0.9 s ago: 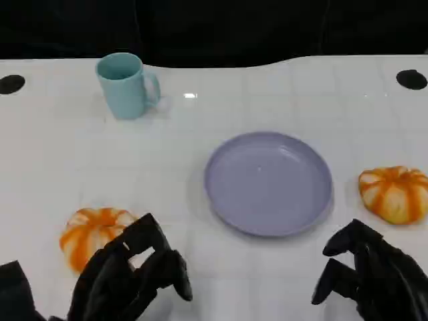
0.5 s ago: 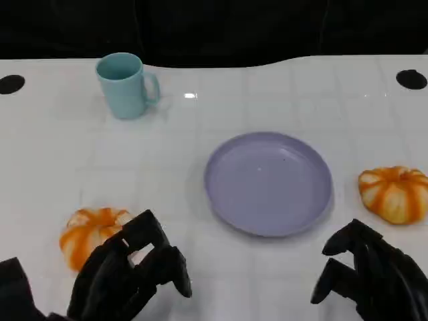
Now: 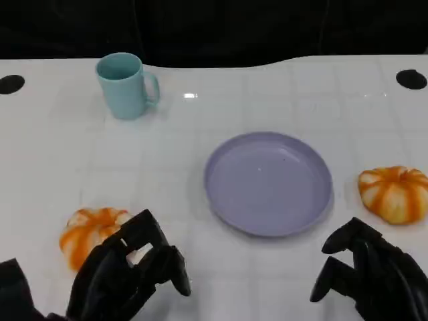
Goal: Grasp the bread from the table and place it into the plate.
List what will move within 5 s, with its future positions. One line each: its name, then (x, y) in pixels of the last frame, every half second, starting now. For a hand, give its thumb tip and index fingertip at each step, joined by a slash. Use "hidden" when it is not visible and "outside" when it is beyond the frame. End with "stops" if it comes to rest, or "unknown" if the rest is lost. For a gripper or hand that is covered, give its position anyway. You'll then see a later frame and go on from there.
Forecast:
orange-striped round bread: (101, 241) (101, 241) (101, 241) (101, 241) (101, 241) (101, 241) (101, 241) (106, 235) (118, 211) (138, 196) (170, 172)
hand on the left: (187, 294)/(176, 262) (189, 255)/(190, 211) (160, 270)/(177, 194) (118, 272)/(149, 188) (105, 270)/(139, 193) (107, 265)/(137, 202) (109, 260)/(134, 211) (109, 251)/(130, 219) (134, 227)/(139, 200) (156, 212)/(156, 185) (186, 189)/(187, 162)

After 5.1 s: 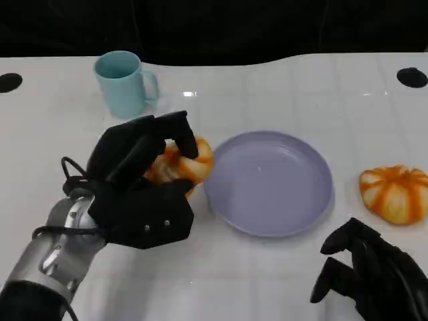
orange-striped round bread: (177, 167) (203, 159) (238, 156) (261, 158) (257, 165) (263, 179) (270, 194) stops
hand on the left: (192, 184)/(193, 157) (217, 176)/(220, 149) (248, 174)/(255, 148) (267, 175)/(278, 152) (266, 181)/(276, 160) (269, 190)/(291, 159) (274, 196)/(292, 126) (263, 192)/(281, 118) (255, 182)/(271, 128) (227, 216)/(228, 175) (206, 253)/(199, 219)

